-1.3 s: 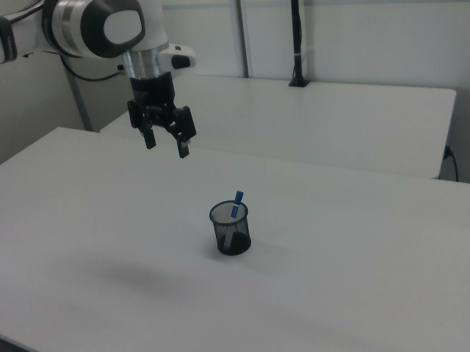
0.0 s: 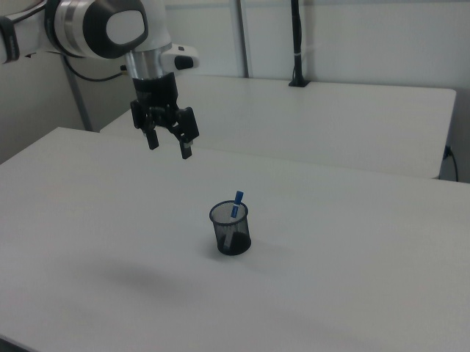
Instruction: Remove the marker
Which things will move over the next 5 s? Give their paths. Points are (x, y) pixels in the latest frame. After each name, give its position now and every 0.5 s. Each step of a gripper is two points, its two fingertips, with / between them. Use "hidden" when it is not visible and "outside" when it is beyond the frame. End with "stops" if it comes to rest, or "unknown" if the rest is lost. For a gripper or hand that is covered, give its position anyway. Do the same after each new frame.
blue and white marker: (234, 220) (234, 220) (234, 220) (234, 220) (234, 220) (234, 220) (235, 220) (238, 212) (234, 176) (200, 169) (174, 179)
gripper: (188, 156)/(158, 148) (189, 157)/(159, 148) (198, 160)/(168, 151) (254, 180)/(222, 174) (262, 194)/(233, 189) (254, 201)/(228, 195) (248, 203)/(238, 200) (247, 195)/(241, 194) (248, 150)/(242, 149) (222, 138)/(216, 136) (170, 149)/(164, 147)

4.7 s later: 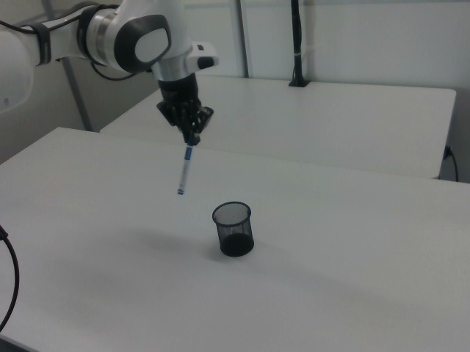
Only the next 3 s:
blue and white marker: (186, 166) (166, 189) (146, 211) (131, 230) (135, 233) stops
gripper: (197, 143)/(191, 141) (158, 158)/(152, 156) (146, 192)/(141, 191) (148, 213)/(142, 212) (156, 216)/(144, 214) (176, 178)/(149, 173) (181, 148)/(152, 141)

